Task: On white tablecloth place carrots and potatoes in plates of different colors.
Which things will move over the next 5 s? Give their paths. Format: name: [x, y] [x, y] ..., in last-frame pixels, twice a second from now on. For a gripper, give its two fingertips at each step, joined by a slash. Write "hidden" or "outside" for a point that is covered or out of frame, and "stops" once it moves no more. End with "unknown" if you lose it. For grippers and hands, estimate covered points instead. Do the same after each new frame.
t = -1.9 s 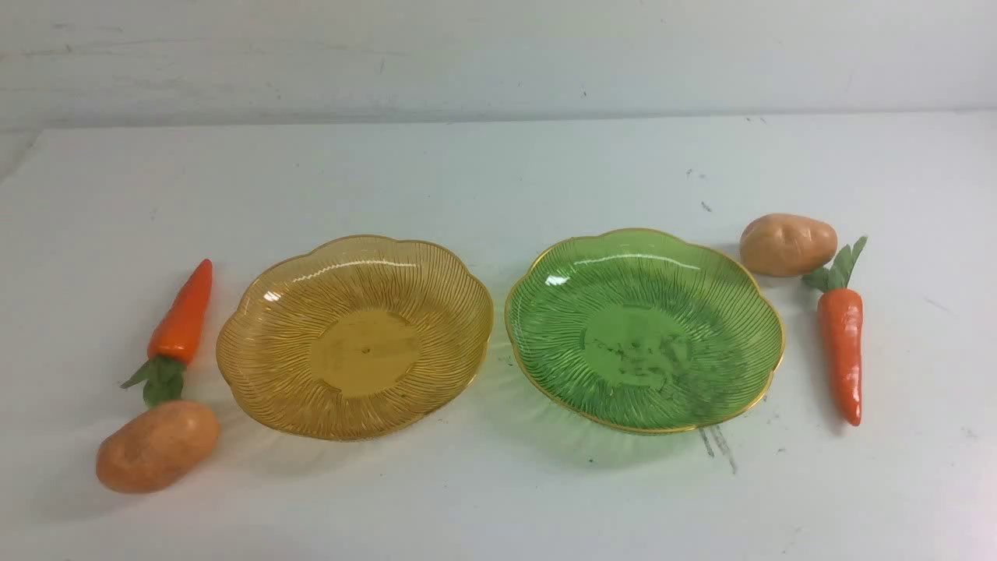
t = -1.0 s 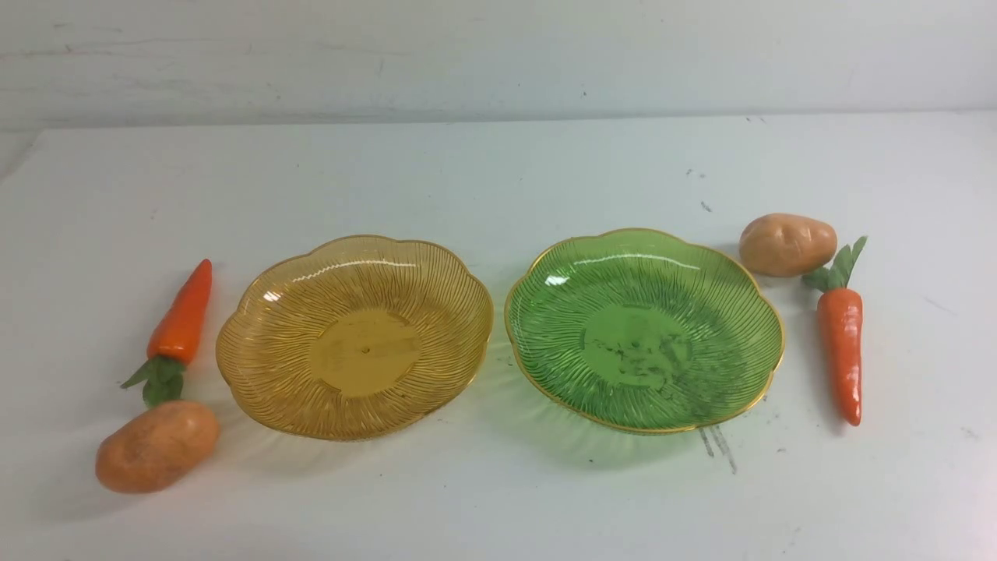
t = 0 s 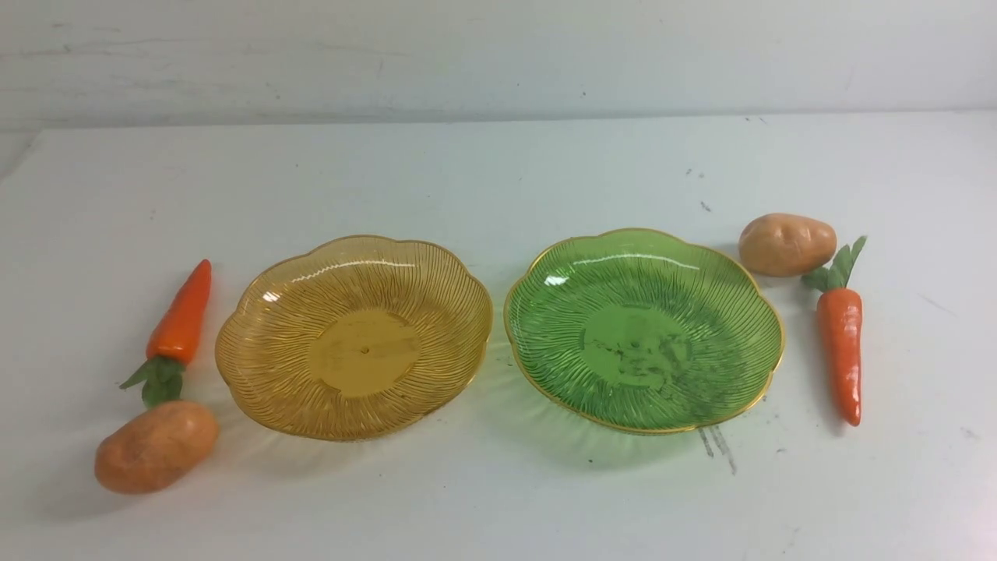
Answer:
brown potato: [157, 447] [157, 447] [157, 447] [157, 447] [152, 435] [217, 386] [329, 333] [352, 349] [375, 365] [396, 370] [400, 370]
short orange carrot with leaves: [176, 337] [176, 337] [176, 337] [176, 337] [176, 337] [176, 337] [176, 337] [176, 337] [176, 337] [176, 335] [376, 344]
robot's left gripper: outside [152, 413]/[152, 413] [147, 396]/[153, 397] [115, 404]/[192, 443] [111, 439]/[171, 447] [304, 307]/[356, 312] [281, 300]/[357, 310] [131, 269]/[133, 269] [142, 291]/[203, 292] [168, 331]/[203, 329] [402, 188]/[430, 187]

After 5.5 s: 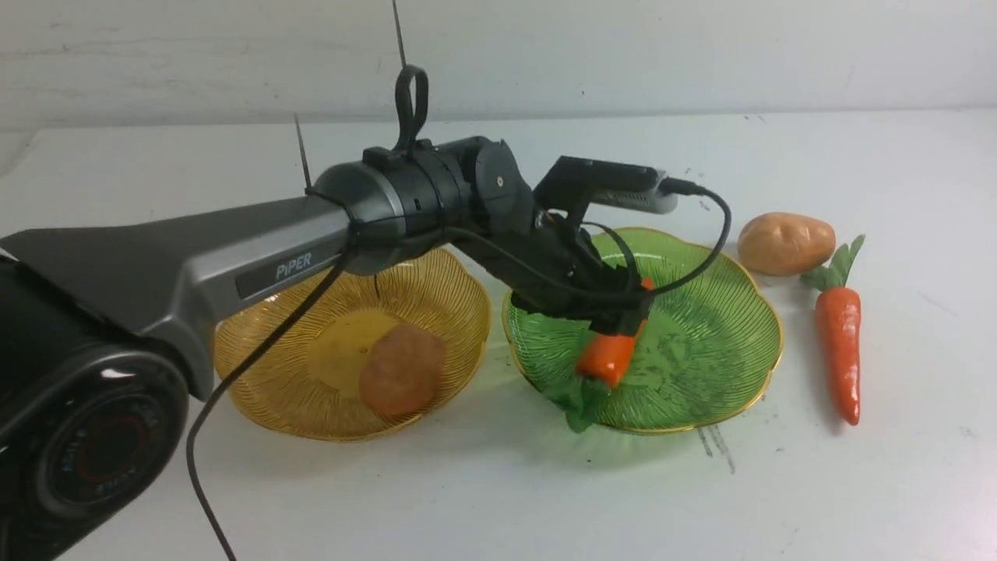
long orange carrot with leaves: [841, 332] [841, 332] [841, 332] [780, 331] [719, 330] [679, 332] stops
brown potato: [787, 245] [787, 245] [787, 245] [787, 245] [787, 245] [787, 245] [787, 245] [787, 243] [789, 240] [791, 236] [657, 106]
robot's left gripper: [579, 314]/[637, 332] [386, 211]/[386, 211] [230, 403]/[230, 403] [230, 365]/[230, 365] [216, 357]/[216, 357] [210, 363]/[210, 363] [200, 370]/[200, 370] [193, 391]/[193, 391] [190, 398]/[190, 398] stops
robot's right gripper: outside [900, 328]/[945, 334] [839, 400]/[898, 407] [741, 302]/[775, 309] [706, 267]/[782, 278] [895, 198]/[906, 203] [873, 214]/[878, 218] [813, 227]/[850, 270] [802, 256]/[847, 316] [807, 256]/[839, 298] [741, 46]/[780, 85]

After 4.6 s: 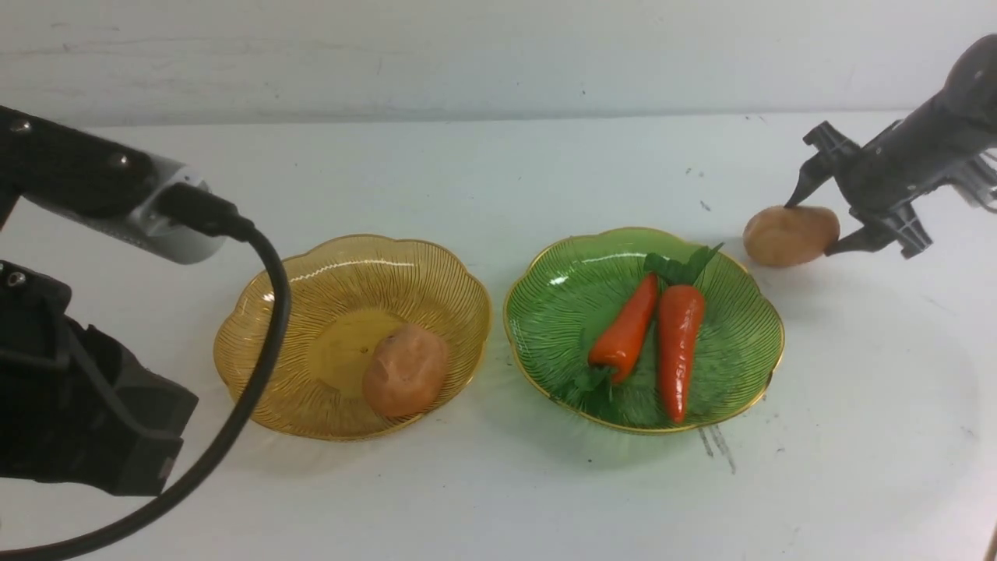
brown potato: [791, 235] [623, 73] [358, 270] [373, 280] [377, 311] [359, 304] stops
robot's left gripper: [185, 411]/[185, 411] [189, 398]/[189, 398] [184, 406]/[184, 406] [141, 410]/[141, 410] [58, 400]/[58, 400] outside [38, 395]/[38, 395] outside outside outside outside
robot's right gripper: [808, 252]/[841, 293] [668, 66]/[709, 99] [362, 260]/[413, 269] [440, 197]/[490, 199] outside outside outside outside stops

